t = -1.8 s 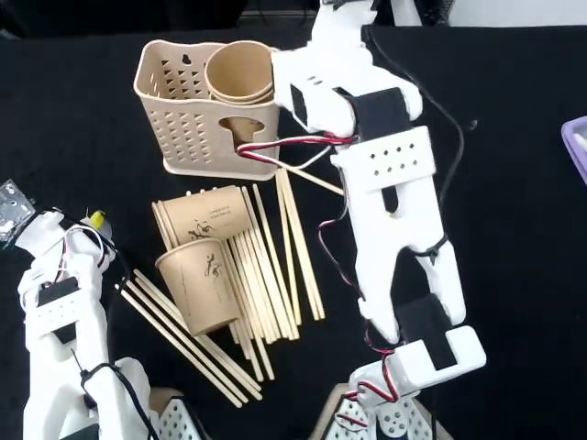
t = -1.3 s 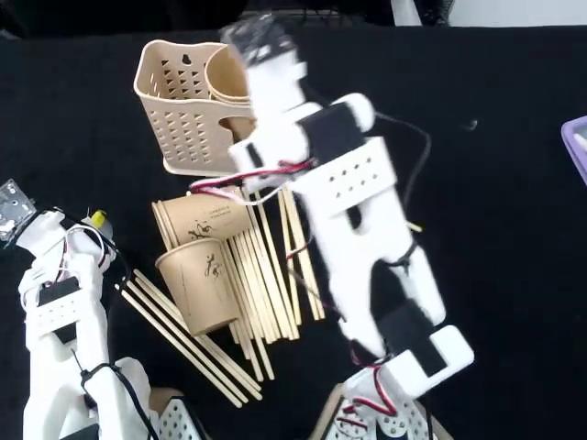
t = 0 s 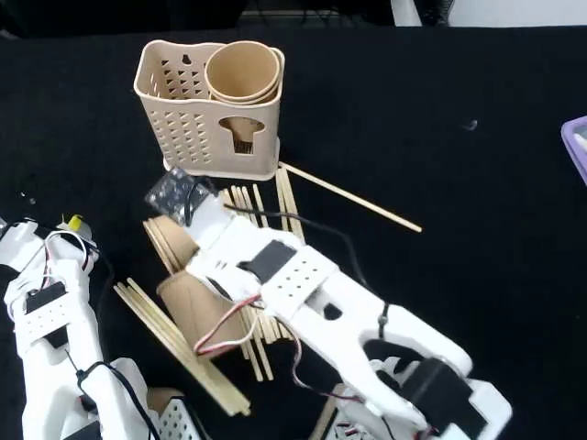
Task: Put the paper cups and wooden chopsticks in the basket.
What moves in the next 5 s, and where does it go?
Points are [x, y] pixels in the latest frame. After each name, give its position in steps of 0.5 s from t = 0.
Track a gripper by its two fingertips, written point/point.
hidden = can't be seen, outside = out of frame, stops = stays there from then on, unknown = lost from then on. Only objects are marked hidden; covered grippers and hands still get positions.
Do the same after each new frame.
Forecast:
nested brown paper cups: [190, 235] [200, 250] [208, 243] [227, 231] [255, 232] [284, 235] [284, 189] [239, 70] [224, 36] [228, 40] [235, 48]
brown paper cup: [202, 310] [206, 331] [207, 335] [211, 335] stops
wooden chopstick: [303, 243] [303, 243] [303, 243] [303, 243] [308, 243] [314, 243] stops
left gripper: [77, 219]/[70, 226] [92, 217]/[85, 224] [74, 220]/[67, 227] [67, 221]/[60, 228] [67, 221]/[60, 228] [67, 221]/[60, 228] [67, 221]/[60, 228] [69, 221]/[61, 228] [75, 219]/[68, 227] stops
right gripper: [200, 261]/[218, 234] [211, 274]/[229, 251] [192, 269]/[205, 256] [205, 253]/[216, 242] [248, 244]/[259, 235] [296, 238]/[307, 231] [310, 184]/[322, 179] [275, 58]/[287, 54] [255, 20]/[267, 16] [257, 25]/[268, 22] [263, 36]/[274, 32]

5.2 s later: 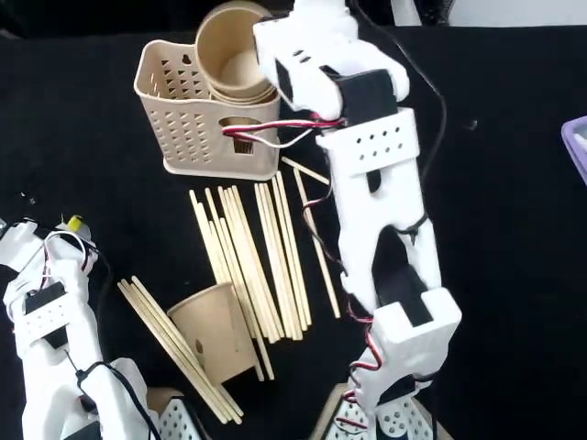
nested brown paper cups: [238, 51] [242, 71] stops
brown paper cup: [214, 333] [214, 333] [214, 333] [214, 334] [214, 335] [214, 335] [218, 348] [200, 280] [186, 282] [180, 282] [180, 261]
left gripper: [77, 219]/[70, 226] [77, 219]/[70, 226] [132, 222]/[117, 224] [178, 281]/[160, 274] [194, 320]/[179, 295] [202, 335]/[187, 302] [200, 357]/[191, 323] [193, 319]/[187, 295] [182, 313]/[171, 291] [182, 303]/[164, 281] [192, 277]/[172, 256]
right gripper: [266, 40]/[277, 37] [284, 83]/[304, 78] [356, 161]/[378, 158] [389, 242]/[407, 242] [395, 261]/[411, 261] stops

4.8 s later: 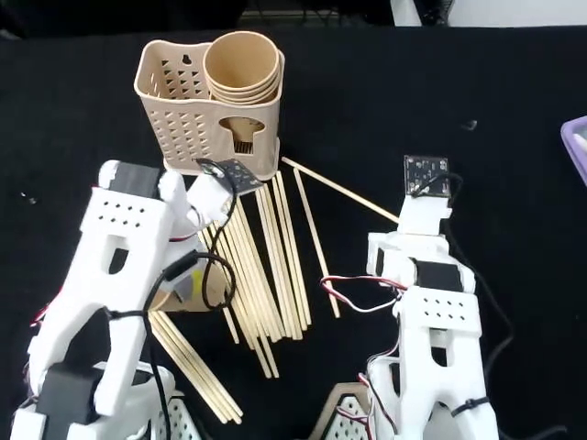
brown paper cup: [183, 278] [174, 236] [99, 203] [127, 109] [158, 36] [204, 53] [225, 51] [233, 57] [240, 66] stops
left gripper: [191, 293]/[169, 271] [194, 252]/[176, 233] [151, 227]/[121, 220] [176, 141]/[141, 131] [205, 75]/[167, 63] [248, 92]/[213, 73] [263, 104]/[222, 78] [268, 71]/[223, 58] [272, 27]/[225, 33] [235, 64]/[192, 61] [154, 146]/[116, 144]
right gripper: [394, 265]/[411, 265] [394, 265]/[411, 265] [394, 265]/[411, 265] [393, 266]/[410, 266] [393, 267]/[409, 267] [393, 267]/[409, 267] [393, 267]/[409, 267] [393, 267]/[409, 267] [393, 268]/[409, 268] [393, 268]/[409, 268] [379, 271]/[396, 271]

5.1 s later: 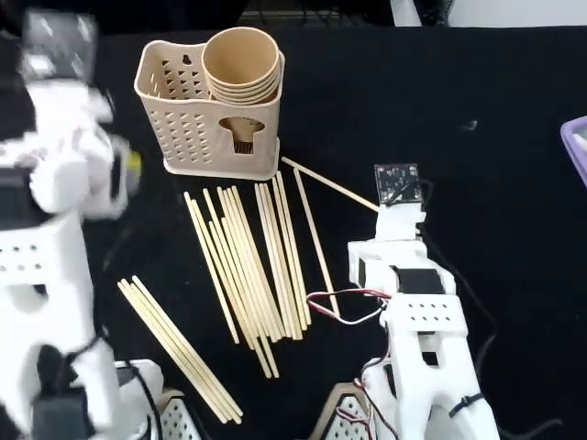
wooden chopstick: [172, 353] [172, 353] [169, 354] [167, 347] [166, 305] [165, 301] [171, 305] [174, 307] [158, 283] [143, 262] [150, 267]
wooden chopstick: [176, 349] [176, 349] [175, 351] [172, 343] [162, 296] [167, 291] [168, 294] [170, 294] [167, 293] [162, 280] [166, 287]
wooden chopstick: [185, 354] [185, 354] [184, 354] [181, 345] [172, 302] [173, 295] [177, 302] [177, 302] [174, 306] [169, 305] [168, 307]
wooden chopstick: [187, 346] [187, 346] [185, 345] [182, 337] [180, 301] [184, 299] [188, 306] [188, 306] [179, 309] [174, 304] [174, 307]
left gripper: [136, 163]/[99, 163] [160, 273]/[125, 273] [161, 298]/[132, 303] [157, 296]/[135, 307] [155, 274]/[142, 283] [161, 268]/[139, 288] [172, 282]/[149, 301] [176, 285]/[153, 303] [165, 271]/[147, 283] [157, 255]/[134, 270] [165, 274]/[139, 284]

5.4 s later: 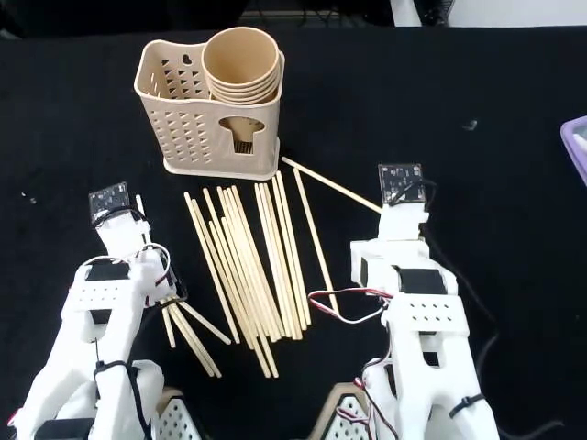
wooden chopstick: [155, 270] [150, 272] [128, 220] [46, 246] [62, 277] [66, 279] [71, 278] [77, 272] [80, 268] [82, 266] [75, 271]
wooden chopstick: [169, 293] [156, 302] [128, 238] [77, 276] [80, 291] [75, 299] [69, 304] [67, 305] [68, 304] [69, 304] [65, 307]
left gripper: [171, 289]/[143, 296] [160, 289]/[148, 292] [138, 240]/[127, 246] [75, 269]/[66, 278] [86, 289]/[75, 299] [83, 289]/[68, 305] [83, 287]/[63, 309] [87, 281]/[62, 310] [87, 273]/[61, 309] [87, 266]/[59, 308] [78, 269]/[50, 307]

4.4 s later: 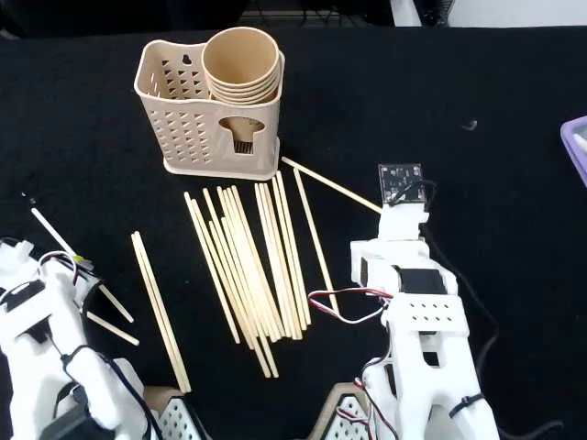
wooden chopstick: [83, 265] [76, 270] [69, 275] [63, 278] [52, 279] [40, 274] [37, 212] [35, 142] [83, 56] [117, 44] [138, 44]
wooden chopstick: [70, 303] [66, 306] [62, 309] [61, 310] [57, 307] [46, 297] [40, 227] [34, 148] [81, 58] [115, 46] [137, 46]
left gripper: [88, 266]/[61, 308] [79, 269]/[51, 307] [71, 272]/[42, 306] [67, 277]/[39, 307] [57, 280]/[35, 302] [46, 280]/[33, 294] [34, 201]/[23, 211] [22, 110]/[11, 117] [63, 13]/[49, 17] [102, 2]/[89, 5] [128, 4]/[116, 5]

